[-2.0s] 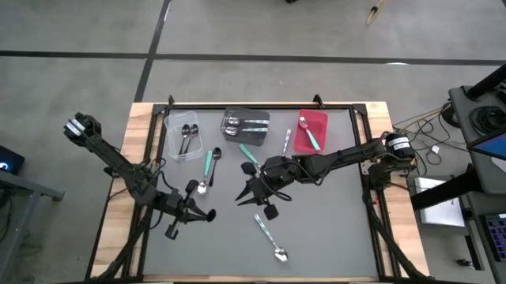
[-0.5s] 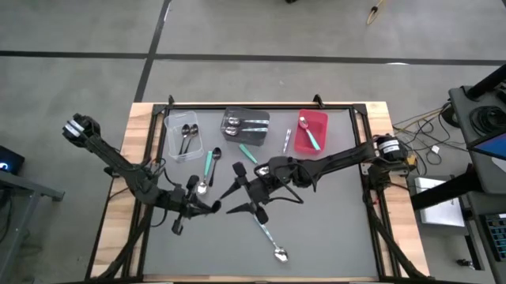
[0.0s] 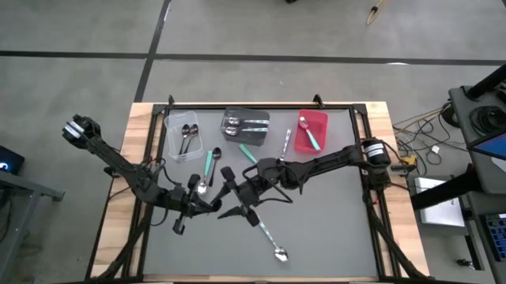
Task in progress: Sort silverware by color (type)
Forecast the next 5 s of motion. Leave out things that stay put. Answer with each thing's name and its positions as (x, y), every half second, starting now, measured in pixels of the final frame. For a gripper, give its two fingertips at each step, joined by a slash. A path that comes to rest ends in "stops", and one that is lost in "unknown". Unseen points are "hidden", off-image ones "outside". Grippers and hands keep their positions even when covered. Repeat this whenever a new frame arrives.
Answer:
black spoon: (213, 209) (212, 210) (220, 207) (231, 194) (233, 178) (229, 174) (226, 173) (224, 175) stops
robot's left gripper: (214, 209)/(214, 209) (214, 211)/(214, 211) (215, 207)/(215, 208) (216, 184)/(217, 190) (209, 168)/(214, 177) (213, 171)/(218, 180) (216, 173)/(222, 182) (218, 175)/(224, 183) (220, 173)/(227, 181) (221, 169)/(228, 177) (224, 169)/(230, 176)
robot's right gripper: (218, 217)/(211, 205) (215, 217)/(213, 213) (213, 206)/(213, 206) (222, 187)/(222, 187) (225, 167)/(225, 166) (224, 157)/(224, 157) (224, 157)/(224, 157) (223, 158)/(223, 157) (221, 162)/(222, 162) stops

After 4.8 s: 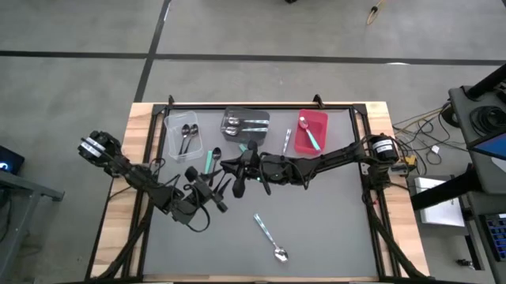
black spoon: (222, 177) (222, 177) (221, 177) (221, 176) (220, 175) (219, 174) (209, 162) (200, 150) (190, 133) (181, 127) (176, 136)
robot's left gripper: (223, 169)/(230, 177) (225, 170)/(229, 174) (226, 172)/(227, 172) (228, 173)/(228, 173) (227, 173)/(227, 173) (224, 170)/(224, 170) (211, 159)/(211, 159) (205, 149)/(205, 149) (192, 127)/(192, 127) (177, 125)/(177, 125) (181, 130)/(181, 130)
robot's right gripper: (221, 162)/(221, 162) (221, 162)/(221, 162) (221, 162)/(221, 162) (221, 163)/(222, 161) (220, 164)/(223, 158) (221, 161)/(225, 152) (229, 157)/(233, 148) (233, 158)/(236, 149) (242, 158)/(245, 149) (244, 159)/(246, 151) (246, 161)/(248, 153)

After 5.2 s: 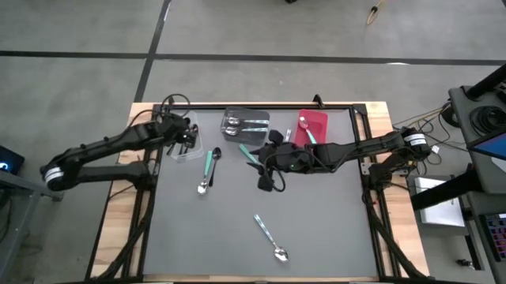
black spoon: (175, 141) (175, 143) (177, 143) (178, 143) (180, 143) (183, 142) stops
robot's left gripper: (181, 131)/(181, 131) (182, 133)/(182, 133) (183, 136)/(183, 136) (185, 135)/(185, 135) (185, 137)/(185, 137) (186, 136)/(187, 136) (188, 138)/(189, 138) (203, 154)/(204, 155) (209, 179)/(209, 180) stops
robot's right gripper: (247, 162)/(249, 154) (257, 166)/(258, 158) (257, 165)/(258, 156) (257, 162)/(258, 154) (258, 162)/(258, 154) (258, 162)/(259, 154) (257, 162)/(258, 154) (257, 164)/(260, 156) (254, 176)/(257, 169) (259, 190)/(261, 183) (272, 189)/(276, 183)

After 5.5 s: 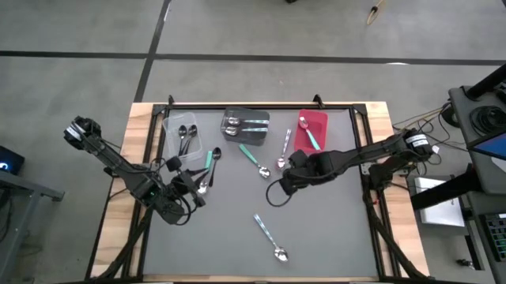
silver spoon with pale patterned handle: (271, 238) (271, 238) (271, 238) (271, 238) (271, 238) (271, 238) (271, 238) (271, 238) (270, 240) (281, 222) (290, 207)
robot's left gripper: (209, 169)/(209, 170) (208, 167)/(208, 168) (208, 167)/(209, 168) (209, 167)/(209, 168) (209, 167)/(209, 168) (209, 167)/(210, 168) (213, 175)/(214, 176) stops
robot's right gripper: (293, 177)/(300, 173) (279, 170)/(285, 165) (276, 179)/(280, 173) (271, 193)/(275, 187) (266, 210)/(270, 204) (267, 231)/(269, 223) (278, 235)/(279, 227) (255, 225)/(258, 218) (260, 229)/(263, 222) (271, 221)/(271, 214) (274, 203)/(272, 196)

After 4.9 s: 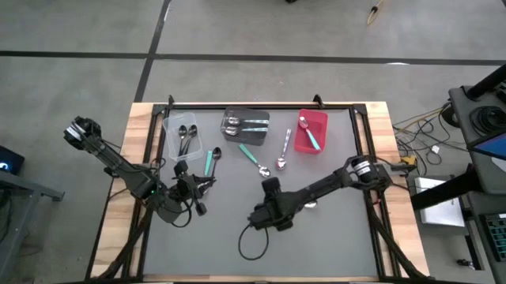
silver spoon with pale patterned handle: (289, 207) (291, 207) (293, 206) (296, 205) (301, 200) (302, 200) (305, 200) (289, 186) (274, 181) (260, 178) (247, 176)
robot's left gripper: (215, 178)/(215, 179) (215, 178)/(215, 179) (215, 178)/(215, 179) (215, 178)/(215, 179) (215, 178)/(215, 179) (214, 178)/(215, 179) (214, 177)/(214, 178) (214, 178)/(215, 179) (216, 175)/(218, 177) (221, 161)/(226, 171) (225, 160)/(230, 171)
robot's right gripper: (275, 203)/(272, 196) (277, 210)/(278, 201) (303, 220)/(304, 213) (313, 203)/(313, 196) (305, 191)/(308, 184) (299, 197)/(306, 194) (302, 197)/(303, 196) (287, 186)/(288, 186) (252, 166)/(253, 166) (239, 166)/(239, 166) (231, 167)/(231, 167)

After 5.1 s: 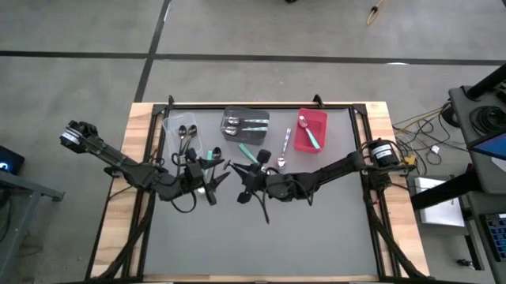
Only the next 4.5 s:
silver spoon with pale patterned handle: (244, 175) (240, 160) (238, 135) (238, 122) (241, 127) (244, 132) stops
robot's left gripper: (225, 160)/(230, 171) (219, 154)/(226, 165) (205, 143)/(212, 153) (201, 136)/(208, 146) (203, 138)/(210, 148) (212, 143)/(218, 151) (219, 136)/(224, 144) (229, 133)/(234, 141) (234, 135)/(235, 136) (233, 134)/(234, 134)
robot's right gripper: (233, 164)/(233, 164) (232, 154)/(232, 154) (235, 129)/(235, 129) (240, 113)/(240, 113) (254, 120)/(254, 120) (252, 130)/(252, 129) (249, 134)/(249, 134) (247, 137)/(247, 137) (247, 138)/(247, 138) (246, 139)/(246, 134)

